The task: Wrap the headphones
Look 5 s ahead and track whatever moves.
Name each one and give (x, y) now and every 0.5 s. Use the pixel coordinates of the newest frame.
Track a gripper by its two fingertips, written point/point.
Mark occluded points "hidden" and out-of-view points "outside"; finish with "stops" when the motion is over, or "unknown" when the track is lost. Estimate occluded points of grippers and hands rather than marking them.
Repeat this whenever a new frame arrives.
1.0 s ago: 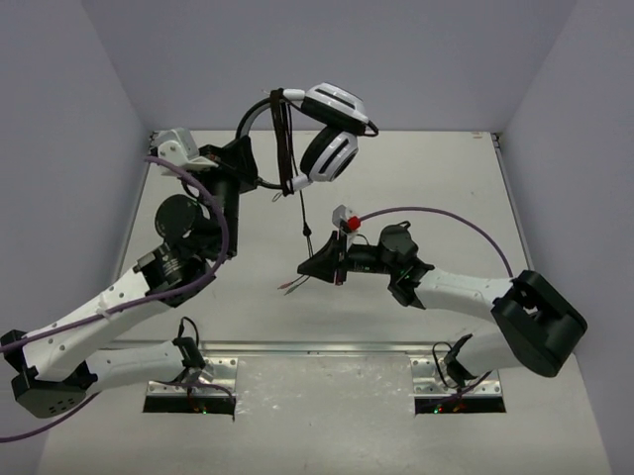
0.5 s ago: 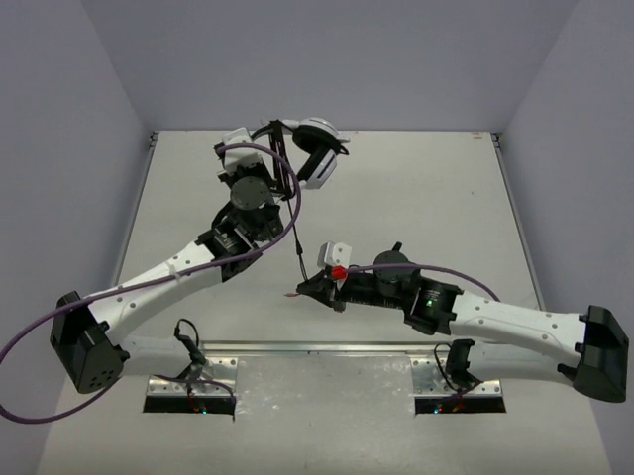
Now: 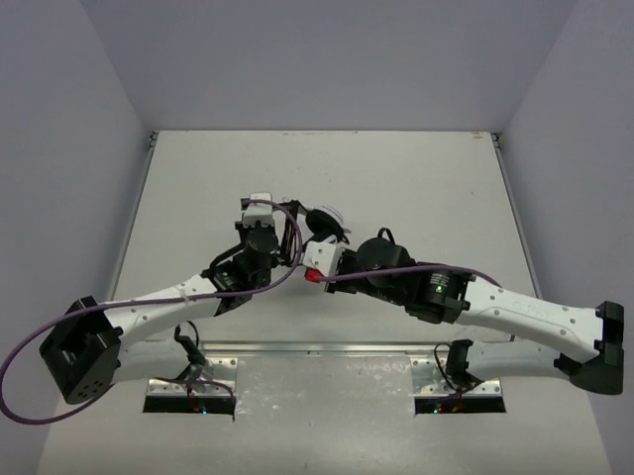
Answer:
white and black headphones with cable: (305, 227) (325, 268) (329, 287) (329, 288) (330, 284) (339, 264) (343, 248) (377, 221) (415, 204) (428, 197) (427, 196)
robot's left gripper: (261, 218)/(262, 218) (297, 252)/(298, 252) (292, 255)/(293, 256) (293, 256)/(294, 256) (294, 252)/(295, 252) (298, 234)/(299, 234) (299, 231)/(300, 231) (336, 203)/(336, 203) (381, 192)/(382, 192) (398, 171)/(403, 171) (379, 173)/(406, 171)
robot's right gripper: (322, 263)/(322, 263) (340, 240)/(340, 240) (348, 237)/(348, 235) (356, 242)/(357, 238) (351, 259)/(362, 233) (372, 253)/(398, 234) (429, 233)/(463, 243) (438, 223)/(474, 231) (428, 259)/(461, 263) (417, 270)/(447, 272) (415, 268)/(445, 269)

